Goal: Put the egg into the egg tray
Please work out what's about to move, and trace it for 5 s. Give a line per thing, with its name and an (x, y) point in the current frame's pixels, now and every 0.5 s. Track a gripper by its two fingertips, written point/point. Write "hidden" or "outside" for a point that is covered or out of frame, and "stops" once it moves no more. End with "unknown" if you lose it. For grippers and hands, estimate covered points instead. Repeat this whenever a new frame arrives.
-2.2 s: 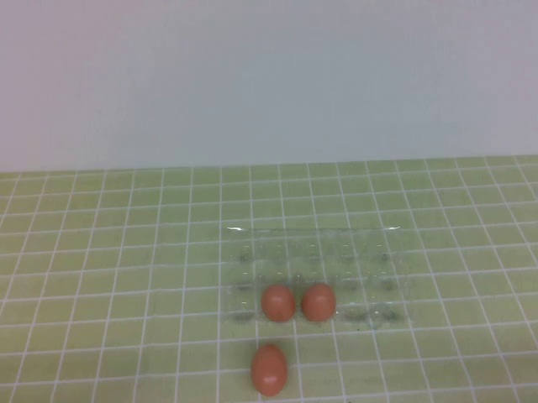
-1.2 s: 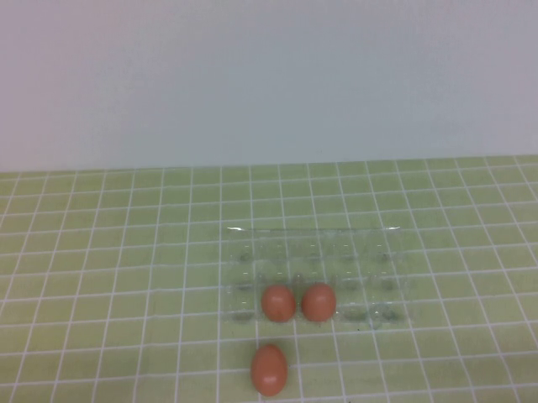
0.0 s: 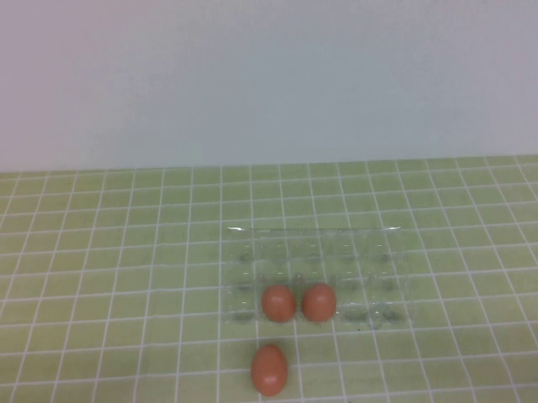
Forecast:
robot's right gripper: outside outside outside outside outside outside outside outside outside outside (516, 349)/(516, 349)

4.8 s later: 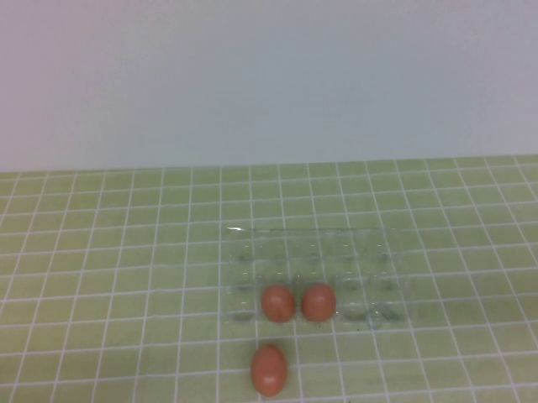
brown egg: (269, 369) (269, 369) (269, 369) (269, 369) (269, 367) (270, 362) (269, 338) (266, 242) (284, 220) (315, 246) (347, 272)
robot's right gripper: outside (397, 332)/(406, 329) (265, 345)/(303, 332) (249, 362)/(293, 340) (245, 368)/(290, 349) (249, 372)/(281, 358) (245, 339)/(275, 325) (242, 206)/(276, 191) (267, 227)/(298, 213) (323, 242)/(355, 225) (338, 282)/(369, 271)

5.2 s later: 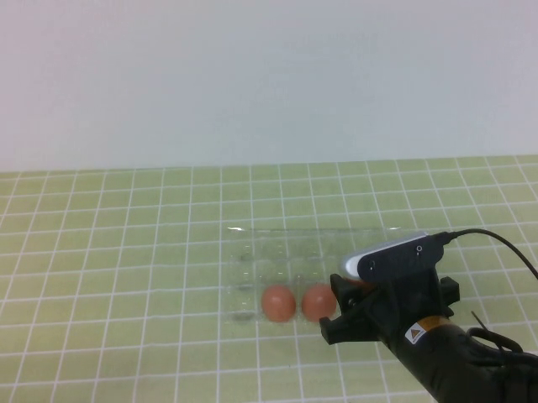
brown egg: (360, 282) hidden hidden hidden (351, 292) (351, 295) stops
clear plastic egg tray: (316, 278) (314, 277) (312, 276) (309, 275) (304, 278) (302, 283) stops
brown egg: (278, 303) (278, 303) (277, 303) (276, 304) (276, 310) (277, 317) stops
robot's right gripper: (340, 282)/(371, 272) (338, 280)/(369, 269) (333, 279)/(363, 268) (335, 282)/(364, 271) (335, 285)/(364, 274) (335, 291)/(367, 281) (334, 278)/(368, 265) (348, 219)/(372, 210) (346, 210)/(346, 210) (348, 239)/(348, 239) (436, 259)/(436, 259)

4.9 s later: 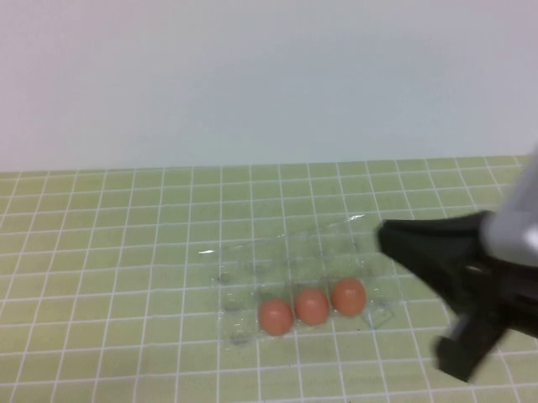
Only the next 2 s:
robot's right gripper: (385, 242)/(385, 242) outside outside outside outside

